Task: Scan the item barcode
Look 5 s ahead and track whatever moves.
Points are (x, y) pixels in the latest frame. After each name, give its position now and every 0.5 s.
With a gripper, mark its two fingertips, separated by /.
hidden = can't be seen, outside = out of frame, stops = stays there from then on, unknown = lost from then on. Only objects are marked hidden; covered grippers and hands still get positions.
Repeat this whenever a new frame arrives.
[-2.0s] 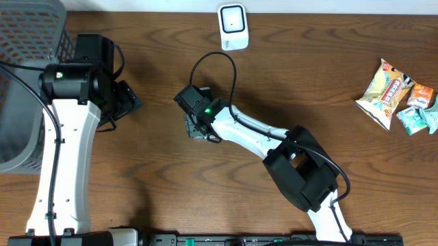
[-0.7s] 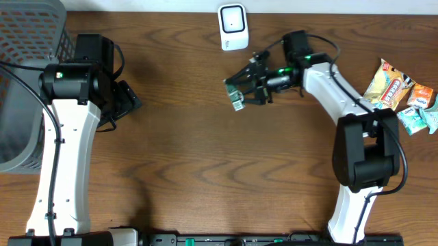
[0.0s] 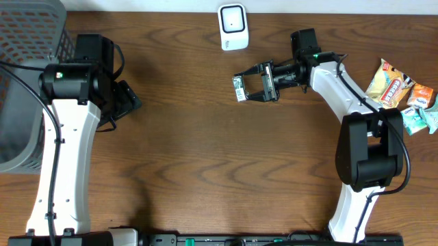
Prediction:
small dark green box with round white label: (240, 88) (243, 98) (247, 108) (251, 118) stops
robot's right gripper: (236, 78)/(240, 95) (238, 87)/(247, 100) (243, 109)/(261, 113) (245, 108)/(272, 112) (273, 92)/(309, 89) (275, 93)/(310, 88) (275, 93)/(310, 88) (252, 90)/(284, 89) (243, 106)/(265, 88) (243, 125)/(257, 105) (245, 126)/(257, 110)

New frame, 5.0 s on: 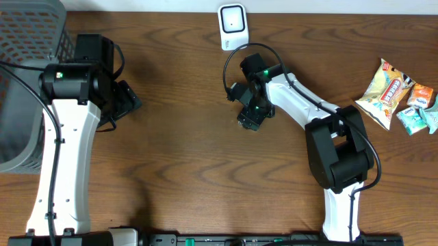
small dark green box with round white label: (250, 118) (250, 118) (249, 116) (249, 116) (249, 116) (249, 116) (250, 117) (250, 112) (249, 105) stops
robot's right gripper: (245, 126)/(257, 110) (242, 122)/(257, 116) (235, 117)/(264, 119) (236, 99)/(264, 112) (243, 96)/(264, 119) (241, 105)/(260, 126) (241, 112)/(256, 128) (242, 106)/(258, 117) (236, 69)/(261, 76) (237, 92)/(267, 98) (240, 105)/(257, 108)

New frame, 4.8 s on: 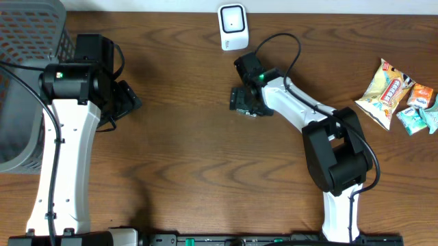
small dark green box with round white label: (249, 105) (249, 105) hidden hidden hidden hidden hidden hidden (343, 84) stops
robot's right gripper: (235, 104)/(259, 109) (240, 104)/(256, 107) (231, 51)/(248, 50) outside (227, 13)/(241, 13) (253, 4)/(268, 5) (343, 49)/(359, 53) (365, 67)/(399, 79) (358, 67)/(392, 80) (368, 77)/(402, 91) (337, 143)/(378, 152)

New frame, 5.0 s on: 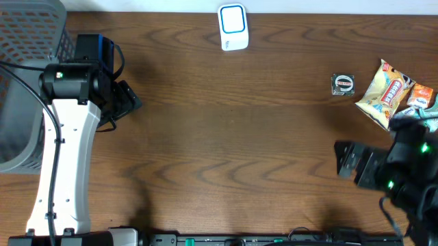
robot's right gripper: (337, 143)/(378, 152) (325, 180)/(363, 189) (324, 180)/(362, 189) (334, 186)/(378, 188) (331, 165)/(375, 161) (315, 146)/(354, 139) (310, 145)/(347, 137) (305, 145)/(341, 137) (309, 142)/(346, 136) (315, 140)/(352, 138) (317, 139)/(354, 138)

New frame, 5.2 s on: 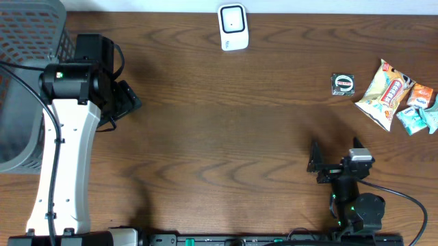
robot's left gripper: (89, 124)/(126, 104) (89, 124)/(126, 104) (89, 124)/(126, 104) (89, 124)/(126, 104) (89, 124)/(126, 104) (91, 130)/(128, 111) (103, 129)/(139, 114) (115, 137)/(152, 133) (117, 156)/(153, 155) (117, 144)/(154, 145) (121, 137)/(157, 141)

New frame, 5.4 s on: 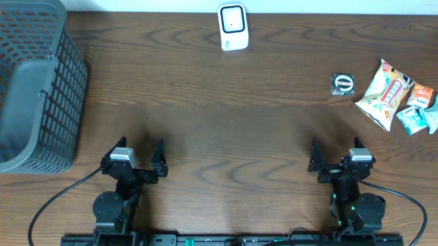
robot's left gripper: (125, 139)/(161, 143) (122, 140)/(158, 143) (114, 141)/(151, 141) stops

